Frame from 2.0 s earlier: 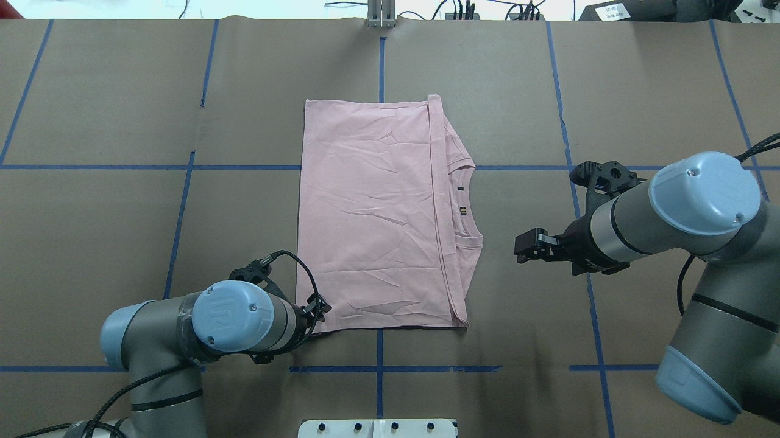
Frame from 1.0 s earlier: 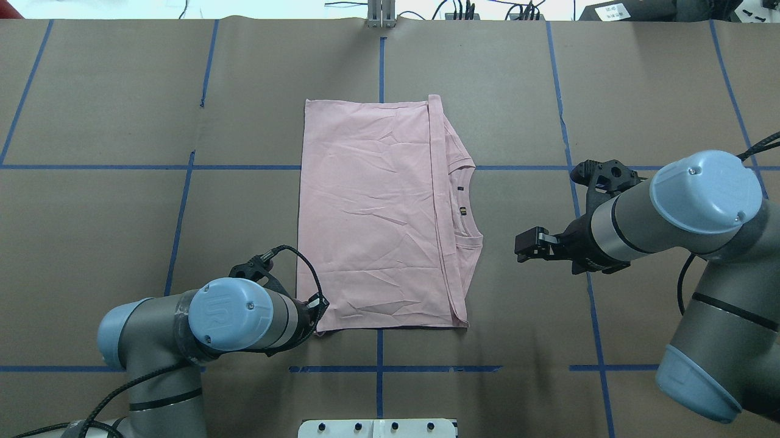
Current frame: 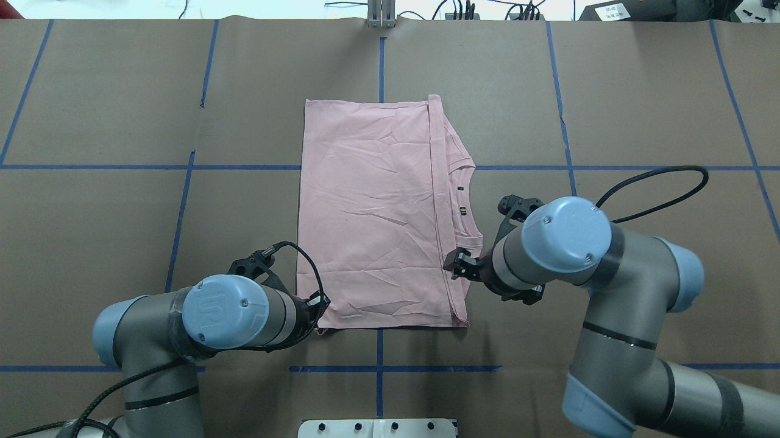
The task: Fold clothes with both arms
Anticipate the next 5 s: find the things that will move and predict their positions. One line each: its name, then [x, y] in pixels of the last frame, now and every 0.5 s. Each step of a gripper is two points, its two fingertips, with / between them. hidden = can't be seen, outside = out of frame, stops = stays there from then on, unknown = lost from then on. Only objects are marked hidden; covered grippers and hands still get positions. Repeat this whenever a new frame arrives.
pink shirt: [385, 214] [385, 214] [385, 214] [385, 214] [385, 214] [385, 214] [385, 214] [385, 215] [385, 215] [385, 215] [385, 233]
robot's left gripper: [312, 322]/[313, 322] [312, 322]/[313, 322] [314, 322]/[314, 322] [314, 322]/[314, 322] [313, 323]/[314, 322] [313, 323]/[314, 322] [312, 323]/[313, 322] [312, 323]/[313, 322] [313, 322]/[314, 322] [314, 323]/[315, 323] [320, 344]/[321, 344]
robot's right gripper: [455, 277]/[501, 296] [438, 296]/[483, 313] [433, 298]/[477, 315] [428, 305]/[472, 320] [427, 299]/[471, 315] [431, 298]/[475, 314] [433, 301]/[473, 315] [444, 306]/[459, 311] [446, 304]/[451, 306] [448, 304]/[450, 304] [453, 320]/[456, 321]

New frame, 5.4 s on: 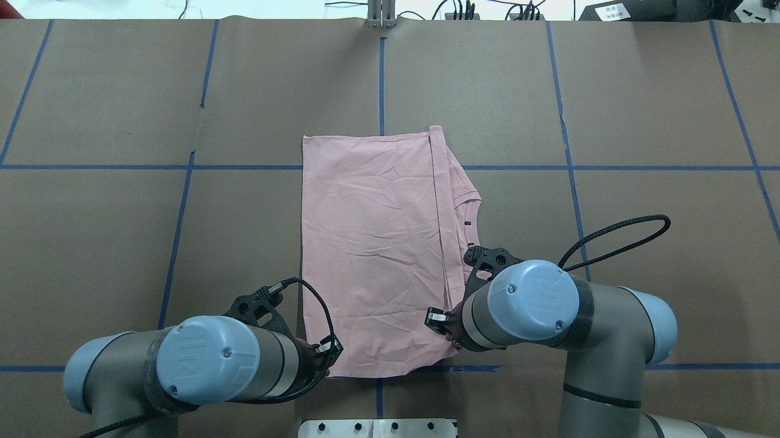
pink shirt: [385, 252] [387, 222] [392, 210] [393, 201] [398, 186] [401, 175] stops
robot's left gripper: [324, 367]/[325, 366] [315, 296]/[316, 296] [313, 246]/[314, 245] [316, 193]/[317, 192] [278, 133]/[301, 117] [258, 120]/[293, 96] [193, 87]/[234, 68] [60, 58]/[110, 57] outside outside outside
robot's right gripper: [450, 333]/[453, 334] [459, 266]/[462, 267] [447, 226]/[449, 227] [436, 183]/[438, 185] [439, 118]/[450, 125] [441, 81]/[476, 103] [499, 48]/[540, 63] [647, 52]/[695, 52] outside outside outside

